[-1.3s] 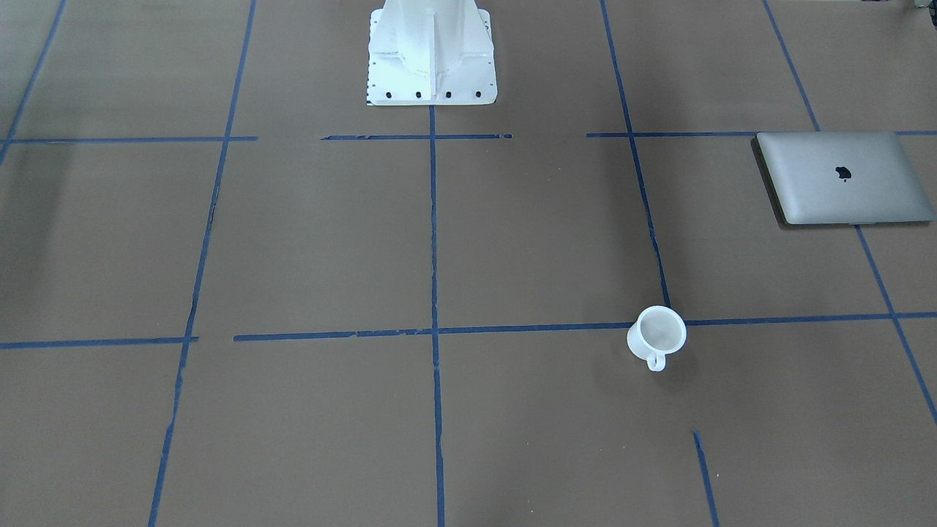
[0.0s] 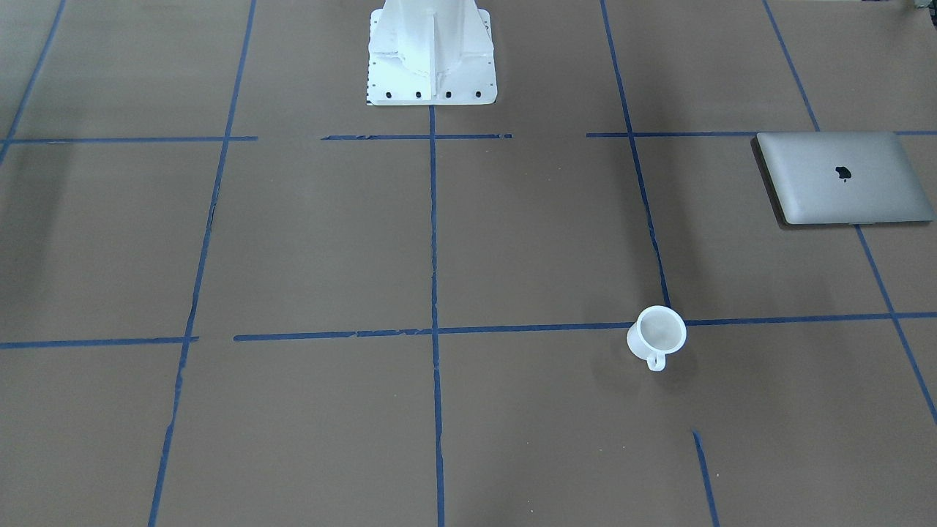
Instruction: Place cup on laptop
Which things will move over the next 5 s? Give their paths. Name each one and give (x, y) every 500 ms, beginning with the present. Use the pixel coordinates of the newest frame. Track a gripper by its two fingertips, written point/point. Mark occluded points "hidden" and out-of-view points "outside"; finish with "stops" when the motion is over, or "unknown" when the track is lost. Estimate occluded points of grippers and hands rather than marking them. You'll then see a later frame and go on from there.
white cup: (656, 337) (656, 337) (656, 337) (656, 336) (656, 334) (676, 323) (700, 310) (757, 261) (819, 206) (858, 170) (857, 165)
robot's left gripper: outside/(925, 159) (853, 254)/(797, 241) (764, 337)/(706, 329) (703, 365)/(647, 360) (679, 363)/(630, 358) (654, 363)/(645, 362) (697, 358)/(687, 357) (797, 262)/(788, 261) (864, 208)/(856, 208) (871, 201)/(864, 201) (870, 199)/(863, 199)

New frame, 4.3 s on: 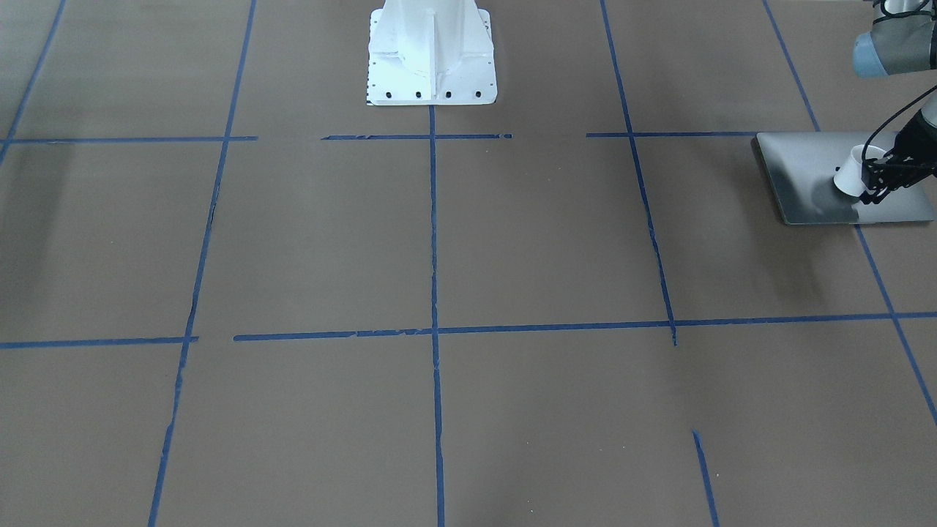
robot's left gripper: (870, 202)/(863, 203) (870, 199)/(863, 200) (867, 194)/(860, 194) (864, 190)/(855, 190) (879, 189)/(842, 188) outside/(897, 170) outside outside outside outside outside

